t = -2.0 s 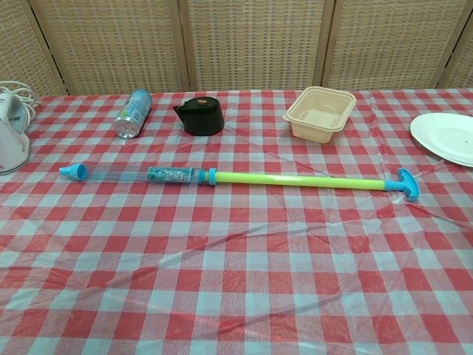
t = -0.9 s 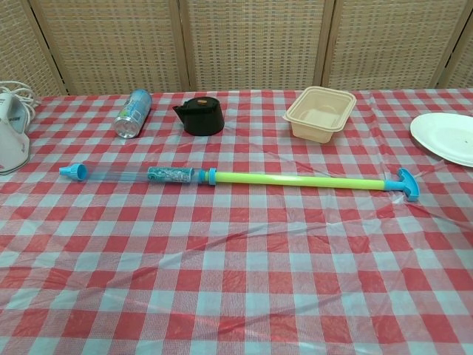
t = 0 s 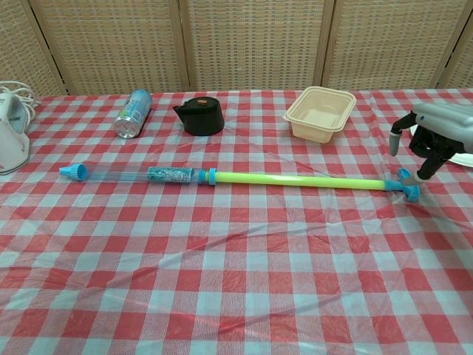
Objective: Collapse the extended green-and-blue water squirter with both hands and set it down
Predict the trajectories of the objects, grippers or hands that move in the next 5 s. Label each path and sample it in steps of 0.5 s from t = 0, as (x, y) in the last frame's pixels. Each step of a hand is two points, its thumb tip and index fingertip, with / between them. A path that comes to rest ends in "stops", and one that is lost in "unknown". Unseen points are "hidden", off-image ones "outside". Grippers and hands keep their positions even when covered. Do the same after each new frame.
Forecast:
green-and-blue water squirter: (239, 178) (239, 178) (239, 178) (241, 177) (242, 177) (240, 180) (236, 188) (230, 192) (225, 176) (218, 148) (213, 134)
right robot hand: (401, 182)/(393, 155) (383, 184)/(378, 166) (380, 193)/(376, 177) (377, 192)/(377, 179) (376, 192)/(377, 180) (377, 193)/(376, 180) (379, 194)/(377, 182) (379, 192)/(376, 181) (373, 180)/(374, 167) (371, 157)/(372, 144) (370, 144)/(371, 131)

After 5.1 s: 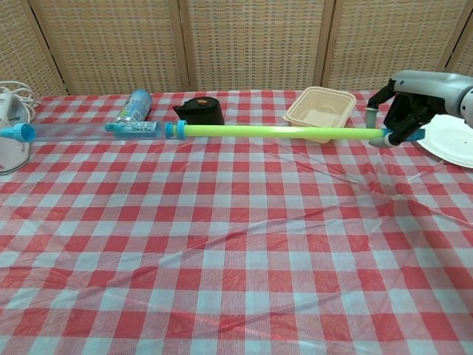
green-and-blue water squirter: (212, 131) (205, 127) (205, 125) (207, 127) (208, 132) (214, 137) (226, 140) (231, 141) (232, 144) (234, 147) (239, 173)
left robot hand: outside (0, 129)/(18, 92) (21, 137)/(38, 109) (35, 139)/(47, 119) (44, 138)/(55, 123) (72, 144)/(82, 131) (106, 146)/(115, 132) (122, 147)/(131, 133) (129, 148)/(138, 135) (134, 150)/(143, 137) (127, 166)/(145, 136)
right robot hand: (370, 142)/(370, 129) (367, 139)/(368, 126) (370, 138)/(371, 125) (368, 140)/(368, 127) (362, 143)/(362, 130) (350, 146)/(349, 132) (338, 151)/(338, 137) (331, 153)/(329, 139) (324, 157)/(323, 142) (321, 161)/(320, 145) (337, 178)/(319, 149)

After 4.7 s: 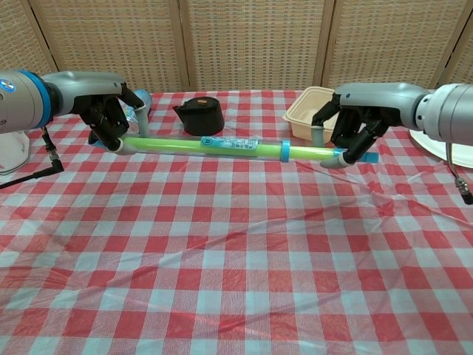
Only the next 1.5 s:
green-and-blue water squirter: (235, 148) (242, 189) (242, 186) (242, 184)
left robot hand: (136, 151)/(145, 138) (120, 175)/(146, 135) (58, 174)/(84, 107) (7, 173)/(35, 84)
right robot hand: (321, 163)/(319, 147) (348, 188)/(319, 149) (406, 188)/(372, 120) (452, 188)/(415, 97)

